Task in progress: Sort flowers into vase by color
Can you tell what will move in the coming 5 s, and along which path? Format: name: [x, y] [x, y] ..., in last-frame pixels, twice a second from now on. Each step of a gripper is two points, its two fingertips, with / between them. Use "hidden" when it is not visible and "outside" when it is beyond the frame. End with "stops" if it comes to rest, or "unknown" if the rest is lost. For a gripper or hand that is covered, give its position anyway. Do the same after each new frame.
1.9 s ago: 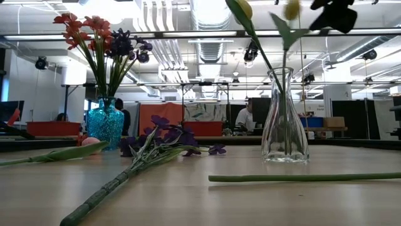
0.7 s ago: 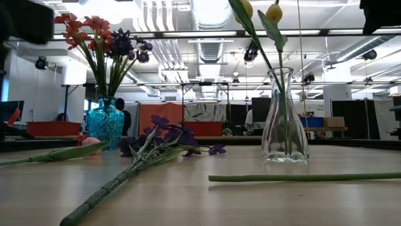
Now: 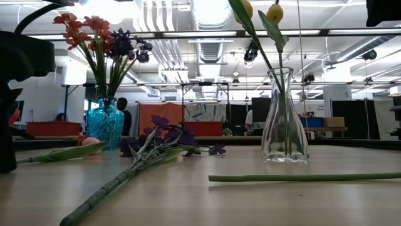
pink tulip: [60, 153] [83, 152] hidden hidden hidden hidden hidden [283, 9] [283, 17] [283, 21] [284, 25]
purple flower bunch: [150, 158] [159, 159] stops
robot's left gripper: outside/[2, 179] outside outside outside outside outside outside outside [153, 86]/[165, 65] [143, 129]/[166, 106] [153, 162]/[181, 147]
robot's right gripper: [373, 7]/[372, 32] [397, 4]/[386, 32] outside/[373, 15] outside outside outside outside outside outside outside outside

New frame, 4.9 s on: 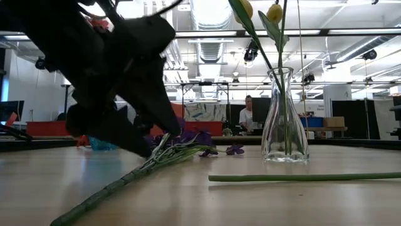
pink tulip: [283, 24] [286, 30] [287, 31] [288, 33] [282, 38] [271, 43] [266, 45] stops
purple flower bunch: [159, 159] [163, 159] [163, 154] [154, 96] hidden hidden hidden [113, 9] [112, 23] [110, 33] [111, 37]
robot's left gripper: [151, 156]/[179, 138] [148, 174]/[175, 172] [146, 176]/[152, 178] [119, 133]/[119, 133] [130, 0]/[130, 0] outside outside outside [117, 13]/[117, 13] [113, 17]/[113, 17] [114, 21]/[114, 21]

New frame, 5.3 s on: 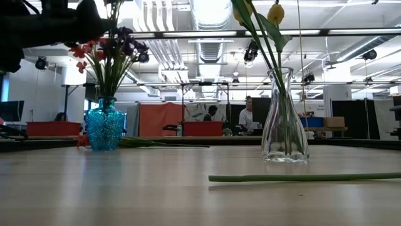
purple flower bunch: [113, 39] [114, 41] [114, 44] [115, 46] [115, 49] [114, 51] [112, 53] [106, 60] [100, 64] stops
robot's left gripper: [116, 24]/[116, 24] [117, 26]/[117, 25] [117, 31]/[117, 31] [119, 35]/[119, 35] [116, 40]/[118, 40] [116, 42]/[119, 41] [112, 47]/[119, 45] [100, 57]/[114, 54] [89, 60]/[107, 57] [91, 51]/[107, 47] [93, 43]/[103, 40]

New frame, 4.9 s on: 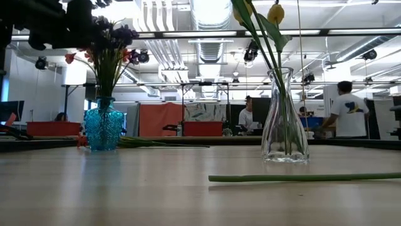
robot's left gripper: [92, 44]/[105, 40] [99, 43]/[100, 43] [102, 46]/[102, 46] [99, 40]/[106, 37] [97, 15]/[109, 9] outside outside outside outside outside outside

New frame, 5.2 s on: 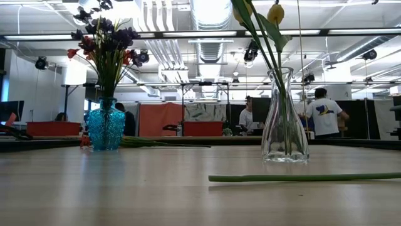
red flower bunch: [135, 142] [135, 142] [135, 142] [135, 142] [135, 142] [135, 142] [135, 142] [135, 142] [143, 142] [179, 141] [218, 140]
robot's right gripper: outside outside [233, 31]/[236, 36] [238, 87]/[239, 90] [234, 109]/[237, 111] [219, 127]/[223, 130] [207, 133]/[211, 136] [202, 144]/[207, 145] [205, 151]/[206, 151] [219, 152]/[219, 152] [292, 135]/[292, 135]

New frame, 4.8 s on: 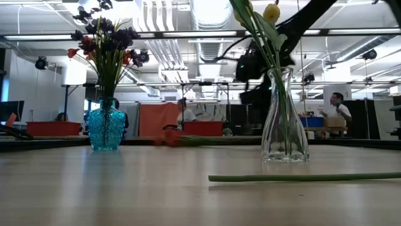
red flower bunch: [208, 140] [234, 140] [260, 141] [281, 141] [279, 113] [298, 16] [286, 3] hidden hidden hidden hidden
robot's left gripper: outside outside outside outside outside outside outside outside [93, 45]/[92, 45] outside outside
robot's right gripper: [263, 143]/[263, 143] [337, 131]/[337, 131] [312, 127]/[318, 129] [278, 154]/[287, 153] [273, 127]/[273, 127] [269, 9]/[270, 9] outside outside outside outside outside

